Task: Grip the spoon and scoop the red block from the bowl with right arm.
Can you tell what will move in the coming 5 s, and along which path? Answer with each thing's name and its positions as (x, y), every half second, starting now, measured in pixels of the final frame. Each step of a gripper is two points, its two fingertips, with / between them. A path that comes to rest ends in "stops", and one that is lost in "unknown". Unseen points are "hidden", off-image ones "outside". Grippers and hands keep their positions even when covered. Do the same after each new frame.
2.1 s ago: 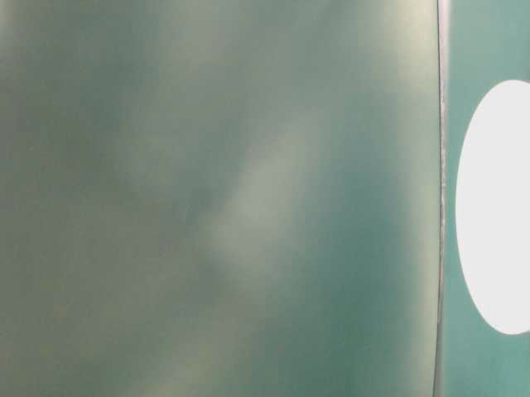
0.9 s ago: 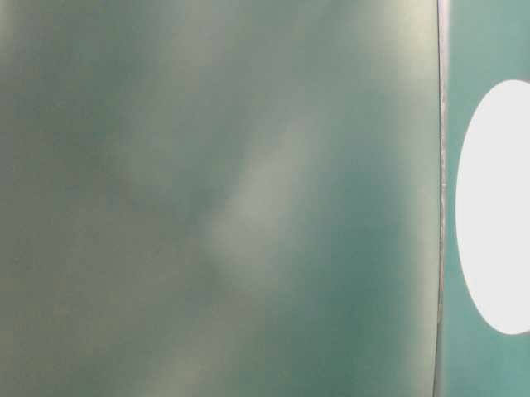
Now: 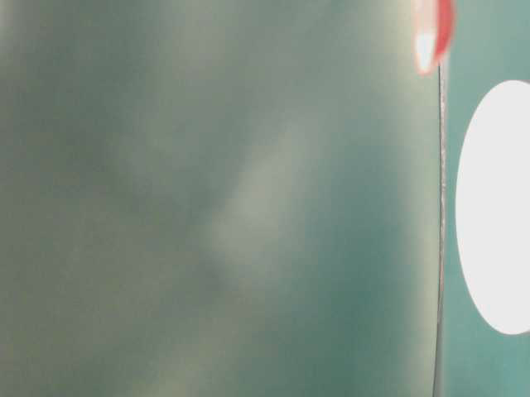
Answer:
red plastic spoon: (431, 12) (336, 35) (325, 74) (371, 89) (422, 97) (473, 104) (490, 127) (484, 160) (478, 194) (469, 212) (457, 218)
small red-orange block: hidden hidden hidden hidden hidden hidden hidden hidden (520, 290) (514, 292) (504, 294)
black robot gripper: outside (286, 0)/(296, 0) (294, 41)/(303, 35) (343, 68)/(350, 62) (400, 83)/(405, 78) (457, 97)/(461, 92) (476, 121)/(479, 117) (466, 153)/(469, 148) (456, 185)/(460, 179) (445, 202)/(449, 196) (433, 208)/(437, 202)

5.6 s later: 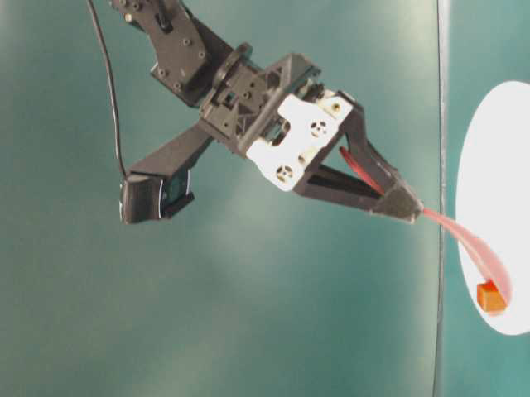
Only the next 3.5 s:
red plastic spoon: (443, 225) (399, 221) (343, 202) (287, 163) (257, 144) (239, 137) (231, 134) (229, 132)
small red-orange block: (491, 297) (434, 300) (366, 284) (305, 243) (272, 224) (250, 220) (241, 216) (238, 214)
black robot gripper: (418, 215)/(423, 209) (373, 206)/(381, 200) (316, 182)/(326, 177) (260, 140)/(272, 136) (231, 122)/(246, 118) (213, 115)/(229, 112) (206, 111)/(223, 109) (205, 110)/(221, 108)

